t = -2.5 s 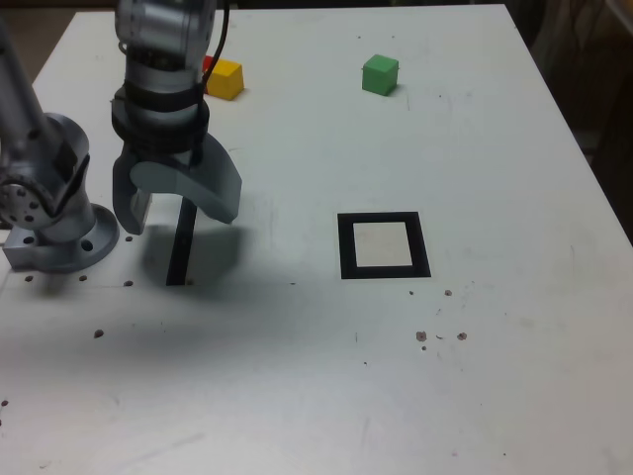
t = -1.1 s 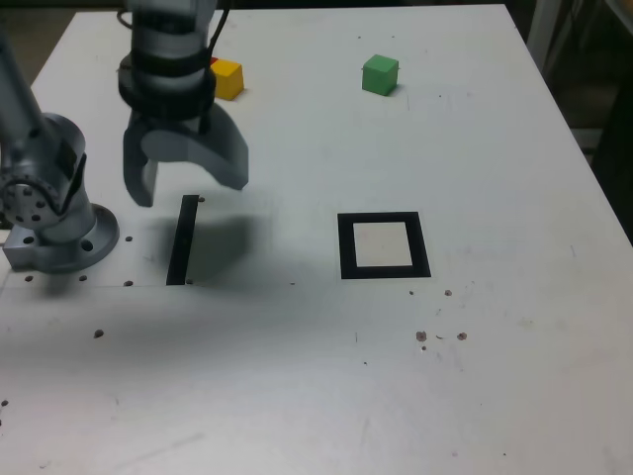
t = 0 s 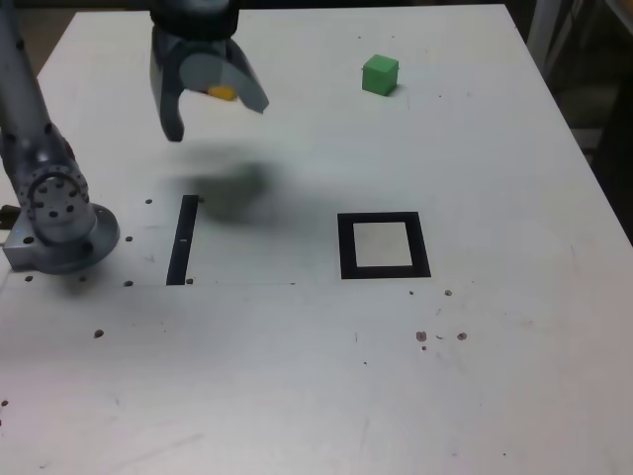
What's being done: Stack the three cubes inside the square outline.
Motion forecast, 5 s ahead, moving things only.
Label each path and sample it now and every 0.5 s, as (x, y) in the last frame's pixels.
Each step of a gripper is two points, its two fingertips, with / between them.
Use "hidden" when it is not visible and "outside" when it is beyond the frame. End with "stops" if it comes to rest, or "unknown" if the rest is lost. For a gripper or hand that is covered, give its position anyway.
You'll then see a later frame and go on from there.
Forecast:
gripper: (255, 132)/(177, 129) (252, 106)/(181, 108) (247, 85)/(184, 90) (237, 68)/(181, 75) (224, 63)/(174, 71) (213, 65)/(166, 73) (220, 63)/(176, 69) (218, 77)/(178, 81) (201, 85)/(181, 87) (196, 83)/(182, 85) (196, 78)/(181, 79)

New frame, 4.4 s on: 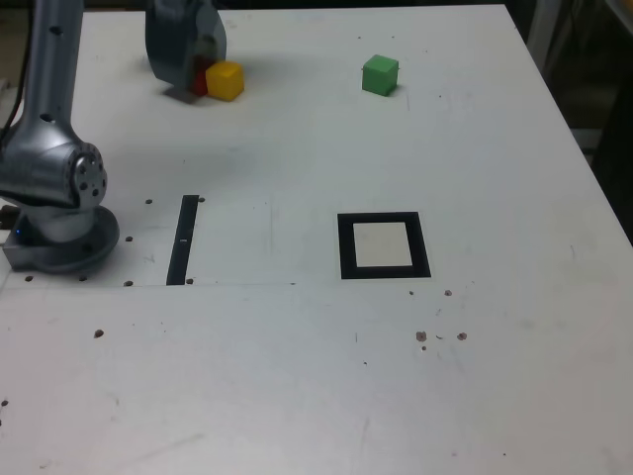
red cube: (199, 76) (197, 77) (202, 58) (228, 49) (257, 58) (285, 82) (308, 109) (329, 152) (348, 181) (366, 209) (376, 222)
gripper: (196, 83)/(182, 85) (196, 81)/(182, 83) (202, 60)/(186, 62) (230, 52)/(211, 53) (262, 64)/(240, 64) (289, 87)/(265, 86) (315, 112)/(288, 110) (336, 159)/(309, 155) (365, 204)/(338, 199) (376, 222)/(349, 218) (386, 228)/(360, 223)

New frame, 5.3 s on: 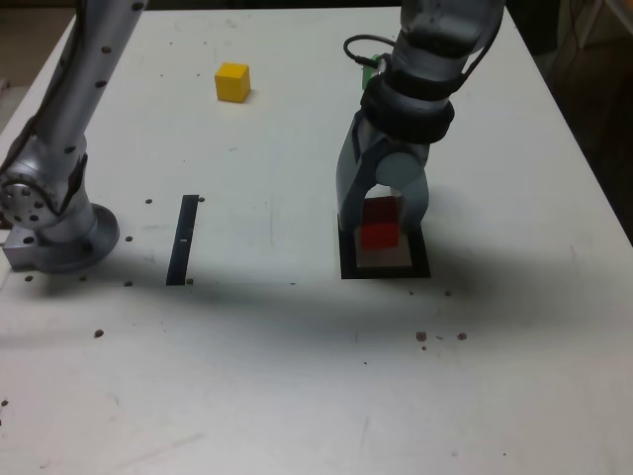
gripper: (385, 228)/(359, 223) (427, 238)/(353, 223) (424, 238)/(345, 221) (402, 190)/(322, 180) (367, 141)/(291, 138) (327, 115)/(257, 116) (291, 96)/(229, 101) (258, 86)/(207, 93) (257, 79)/(215, 88) (252, 72)/(214, 81) (247, 77)/(214, 85)

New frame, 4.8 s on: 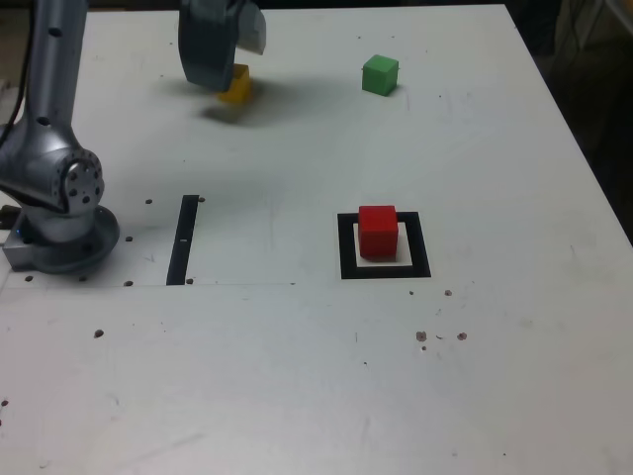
yellow cube: (232, 83) (232, 83) (233, 84) (233, 85) (236, 85) (247, 82) (258, 80) (275, 81) (294, 83) (315, 105) (335, 134)
gripper: (247, 76)/(212, 84) (248, 77)/(215, 86) (243, 82)/(219, 88) (232, 87)/(221, 90) (232, 88)/(221, 91) (239, 80)/(227, 83) (254, 81)/(239, 83) (281, 81)/(262, 82) (298, 88)/(276, 88) (321, 109)/(297, 107) (341, 138)/(315, 134)

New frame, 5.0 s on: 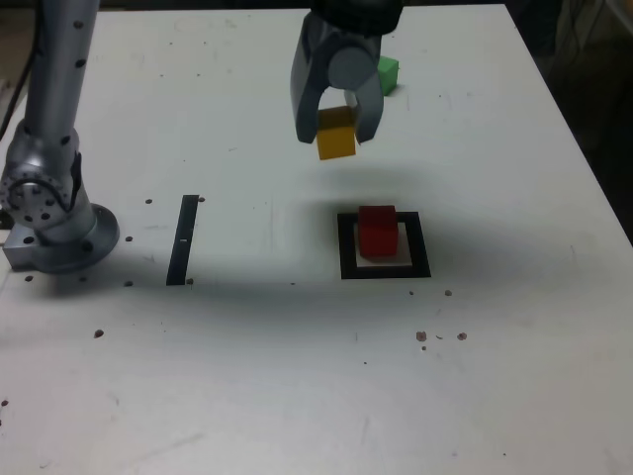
yellow cube: (335, 134) (355, 156) (372, 182) (379, 193) (382, 198) (381, 204) stops
gripper: (341, 138)/(315, 134) (365, 161)/(337, 156) (377, 189)/(349, 183) (383, 200)/(356, 194) (388, 205)/(360, 198) (431, 217)/(351, 196) (425, 190)/(343, 172) (407, 140)/(328, 128) (390, 84)/(320, 82) (397, 81)/(336, 83) (402, 73)/(348, 79)

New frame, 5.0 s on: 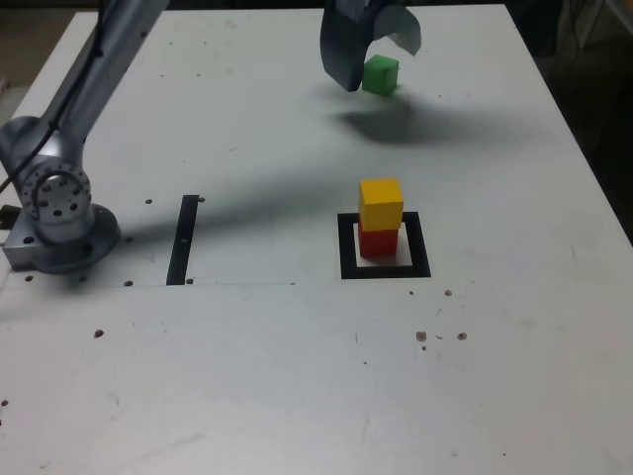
green cube: (380, 75) (380, 75) (380, 75) (378, 76) (376, 77) (373, 78) (367, 72) (365, 62) (363, 64) (362, 72) (362, 91)
gripper: (402, 73)/(348, 79) (404, 65)/(359, 78) (406, 64)/(364, 80) (401, 76)/(365, 89) (378, 87)/(365, 92) (378, 87)/(365, 91) (374, 78)/(360, 82) (373, 67)/(356, 70) (373, 73)/(352, 76) (373, 81)/(350, 82) (372, 104)/(347, 104)

